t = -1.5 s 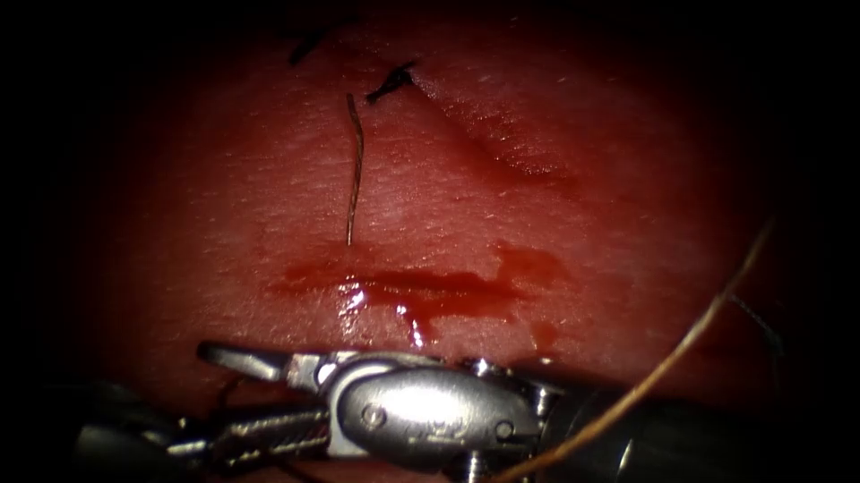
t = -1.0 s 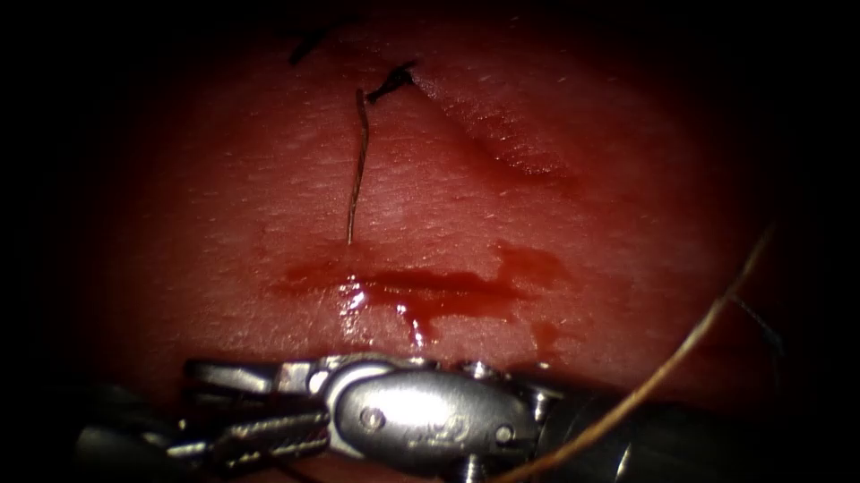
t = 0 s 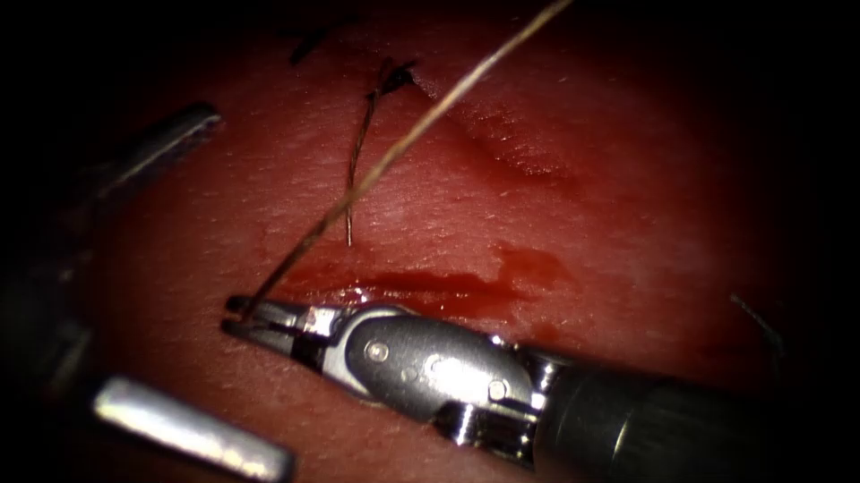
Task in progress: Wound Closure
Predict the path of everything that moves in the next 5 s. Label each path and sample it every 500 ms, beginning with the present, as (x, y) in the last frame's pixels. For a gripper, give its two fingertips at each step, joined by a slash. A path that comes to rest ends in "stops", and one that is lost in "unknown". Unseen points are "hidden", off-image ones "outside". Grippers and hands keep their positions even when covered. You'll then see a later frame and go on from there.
brown suture thread: (360, 192) (367, 175) (375, 158) (364, 183) (348, 219) (338, 246) (349, 235) (336, 241) (309, 195) (340, 251) (371, 308)
left gripper: (215, 114)/(289, 470) (346, 104)/(392, 316) (476, 93)/(495, 162) outside outside outside (132, 136)/(140, 145) (81, 193)/(89, 204) (164, 157)/(177, 189) (226, 249)/(238, 280) (288, 342)/(299, 371)
right gripper: (228, 303)/(223, 325) (227, 304)/(220, 327) (226, 304)/(217, 328) (273, 281)/(258, 334) (333, 253)/(310, 340) (385, 220)/(356, 338) (411, 174)/(375, 302) (376, 176)/(343, 266) (284, 272)/(279, 290) (273, 243)/(262, 271) (262, 215)/(245, 253)

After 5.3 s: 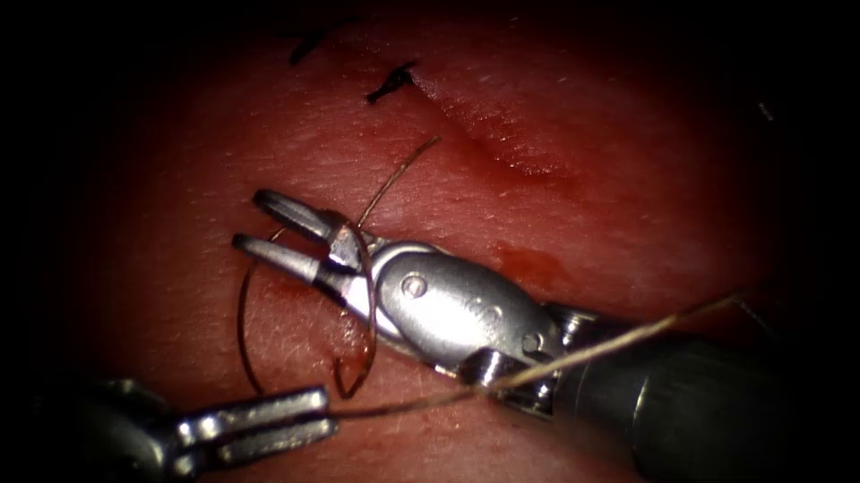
brown suture thread: (390, 342) (375, 271) (365, 215) (378, 220) (387, 221) (394, 221) (400, 221) (408, 224) (421, 230) (445, 252) (458, 286)
left gripper: (325, 397)/(336, 425) (336, 228)/(344, 262) (351, 98)/(357, 135) (385, 124)/(387, 152) (374, 152)/(374, 176) (333, 181)/(333, 205) (292, 210)/(292, 234) (264, 234)/(267, 260) (261, 255)/(266, 280) (283, 277)/(285, 302) (308, 318)/(309, 341)
right gripper: (255, 197)/(235, 241) (260, 208)/(231, 285) (261, 221)/(228, 325) (248, 247)/(226, 356) (248, 254)/(231, 356) (257, 249)/(241, 336) (265, 244)/(250, 316) (276, 222)/(258, 293) (290, 210)/(267, 278) (307, 213)/(287, 270) (321, 217)/(293, 275)

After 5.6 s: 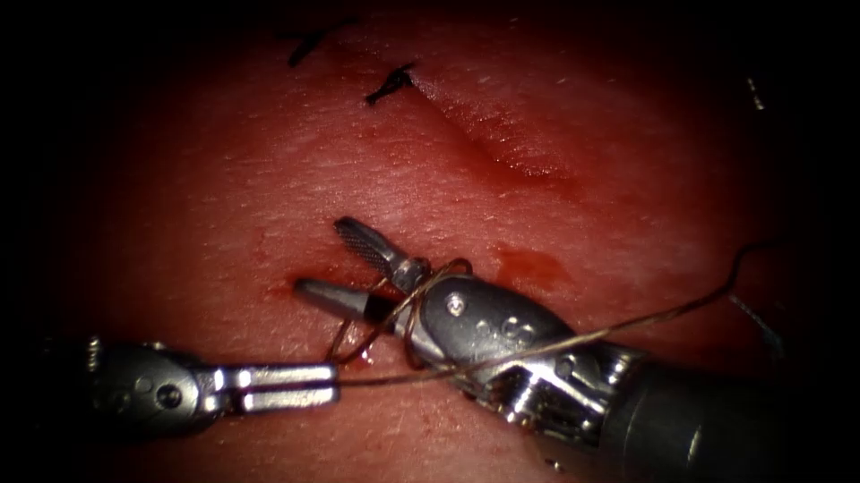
brown suture thread: (470, 329) (484, 293) (490, 295) (502, 302) (514, 310) (510, 303) (438, 243) (376, 275) (316, 331) (274, 360) (280, 292)
curved suture needle: (757, 97) hidden hidden hidden hidden hidden (718, 48) hidden hidden hidden (427, 64)
left gripper: (336, 373)/(337, 394) (364, 311)/(365, 330) (375, 318)/(375, 337) (369, 325)/(369, 344) (363, 331)/(363, 351) (338, 319)/(339, 340) (236, 233)/(238, 255) outside outside outside outside
right gripper: (337, 221)/(296, 286) (361, 212)/(318, 271) (353, 223)/(308, 272) (356, 239)/(325, 276) (359, 256)/(341, 279) (364, 266)/(352, 289) (378, 248)/(337, 327) (441, 260)/(406, 356) (518, 280)/(496, 382) (578, 296)/(566, 403) (566, 288)/(554, 395)

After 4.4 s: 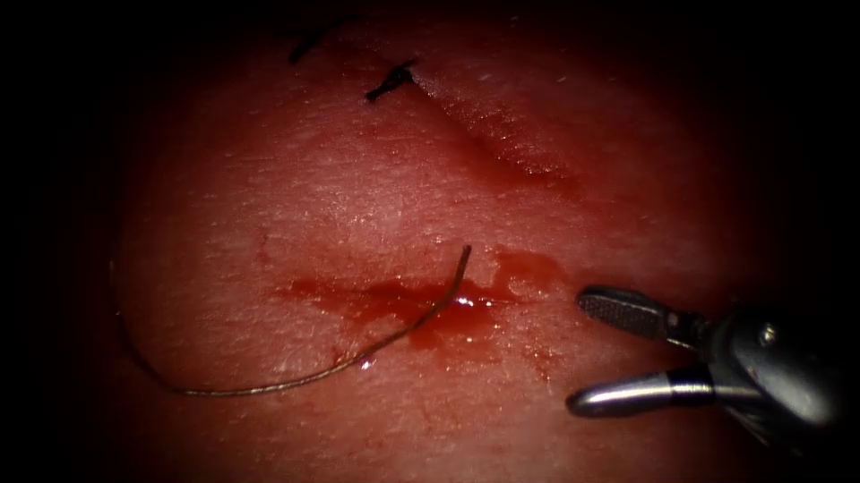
brown suture thread: (269, 376) (296, 295) (217, 281) (176, 270) (164, 263) (164, 261) (163, 260) (162, 260) (160, 258) (157, 251) (171, 264)
curved suture needle: hidden (446, 56) (348, 97) (304, 115) (298, 118) (298, 118) (297, 119) (296, 120) (296, 121) (297, 122) (304, 119)
left gripper: outside outside outside outside outside outside outside outside (319, 48)/(351, 129) (359, 46)/(374, 117) (377, 48)/(387, 91)
right gripper: (579, 297)/(567, 404) (571, 294)/(560, 400) (544, 267)/(530, 378) (489, 218)/(470, 334) (437, 180)/(416, 301) (472, 237)/(455, 353) (482, 239)/(463, 353) (491, 241)/(472, 354) (491, 245)/(470, 356) (477, 250)/(456, 362) (476, 244)/(447, 352)

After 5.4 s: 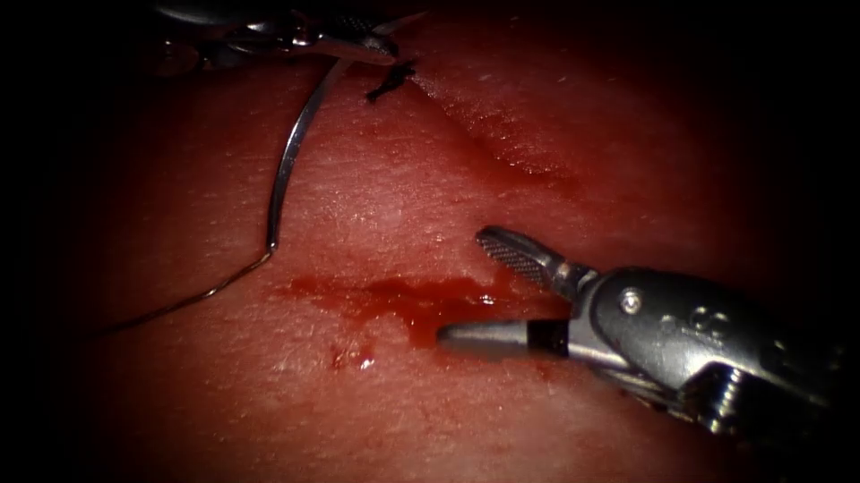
brown suture thread: (191, 299) (236, 262) (239, 296) (224, 327) (241, 353) (322, 362) (326, 319) (309, 306) (306, 296) (347, 257) (410, 195)
curved suture needle: (312, 114) (318, 53) (298, 74) (263, 112) (263, 159) (349, 218) (352, 224) (312, 232) (286, 237) (273, 234) (262, 225)
left gripper: (382, 30)/(396, 56) outside outside outside (195, 34)/(214, 47) (59, 165)/(88, 233) (151, 154)/(196, 302) (232, 150)/(256, 324) (257, 174)/(267, 315) (251, 200)/(255, 286) (249, 215)/(249, 256)
right gripper: (478, 233)/(438, 335) (390, 245)/(348, 310) (335, 242)/(286, 297) (338, 222)/(295, 265) (346, 215)/(321, 246) (484, 245)/(470, 282) (515, 228)/(505, 267) (484, 230)/(473, 268) (461, 232)/(449, 270) (482, 210)/(459, 280) (528, 170)/(486, 295)

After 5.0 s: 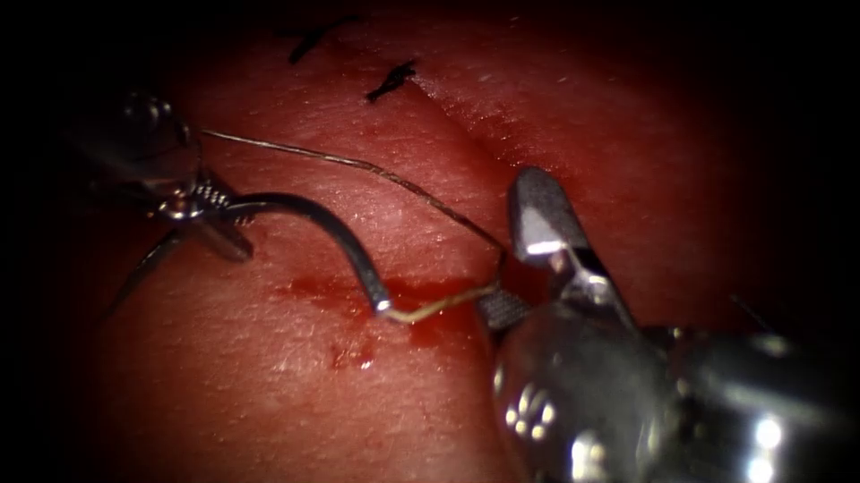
brown suture thread: (410, 195) (383, 60) (430, 67) (423, 81) (429, 105) (422, 95) (403, 51) (365, 64) (333, 78) (365, 134) (417, 181)
curved suture needle: (262, 225) (266, 137) (403, 255) (386, 319) (374, 351) (369, 296) (372, 174) (359, 148) (336, 158) (325, 231) (318, 293)
left gripper: (249, 215)/(249, 256) (282, 136)/(286, 169) (433, 248)/(449, 284) (419, 294)/(438, 335) (396, 301)/(422, 383) (369, 307)/(391, 410) (351, 314)/(360, 411) (343, 303)/(353, 394) (325, 310)/(336, 401) (314, 311)/(324, 405) (286, 319)/(296, 412)
right gripper: (528, 170)/(486, 295) (640, 177)/(543, 310) (501, 118)/(431, 252) (427, 146)/(384, 284) (383, 210)/(365, 293) (360, 181)/(356, 225) (363, 66)/(349, 103) (343, 60)/(331, 95) (313, 85)/(304, 118) (313, 165)/(308, 200) (305, 220)/(300, 256)

